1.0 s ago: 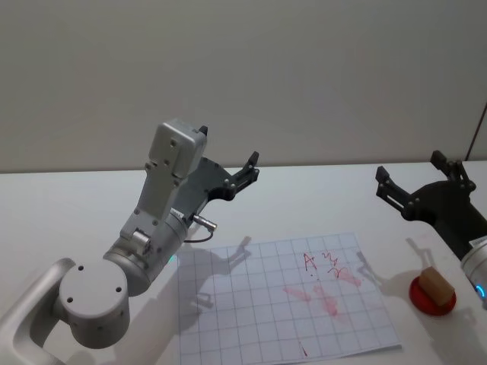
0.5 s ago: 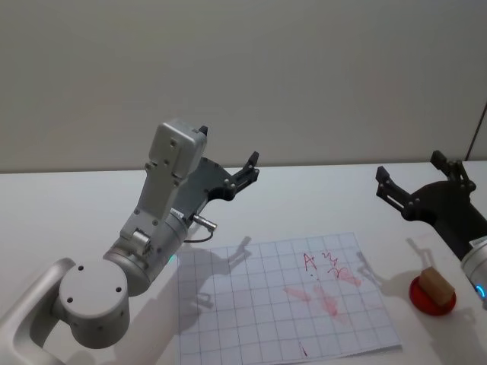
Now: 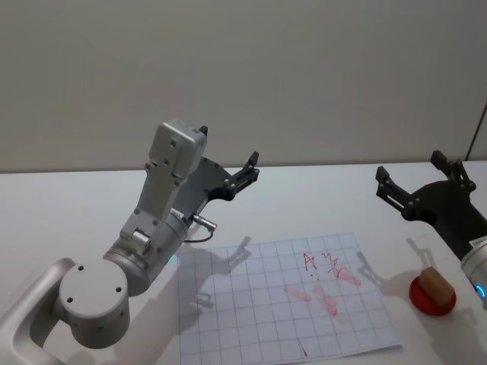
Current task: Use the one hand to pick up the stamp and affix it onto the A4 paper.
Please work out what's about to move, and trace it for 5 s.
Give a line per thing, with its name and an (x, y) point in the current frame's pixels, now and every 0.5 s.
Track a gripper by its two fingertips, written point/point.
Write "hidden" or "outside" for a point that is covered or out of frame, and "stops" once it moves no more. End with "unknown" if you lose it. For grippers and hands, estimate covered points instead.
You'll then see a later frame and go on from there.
wooden block stamp: (437, 287) (437, 287) (437, 287) (437, 287) (437, 287) (437, 287) (439, 285) (425, 273) (394, 249) (350, 260) (326, 289)
robot's right gripper: (380, 174)/(431, 159) (401, 198)/(452, 183) (416, 242)/(465, 227) (417, 284)/(463, 266) (411, 290)/(452, 272) (417, 286)/(439, 276) (423, 284)/(433, 279) (415, 271)/(425, 266) (378, 243)/(387, 237) (329, 254)/(337, 247) (307, 290)/(314, 282)

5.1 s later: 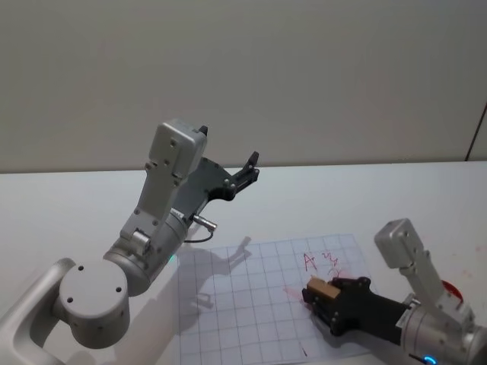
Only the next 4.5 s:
wooden block stamp: (323, 295) (322, 301) (313, 287) (324, 231) (373, 198) (422, 216) (443, 246) (459, 271) (451, 283) (449, 289)
grid paper with red marks: (279, 301) (279, 303) (271, 297) stops
robot's right gripper: (306, 295)/(313, 288) (306, 307)/(313, 299) (298, 297)/(305, 290) (296, 222)/(304, 215) (350, 184)/(359, 178) (417, 213)/(427, 208) (432, 240)/(442, 235) (442, 268)/(452, 263) (436, 273)/(448, 267) (423, 279)/(454, 263)

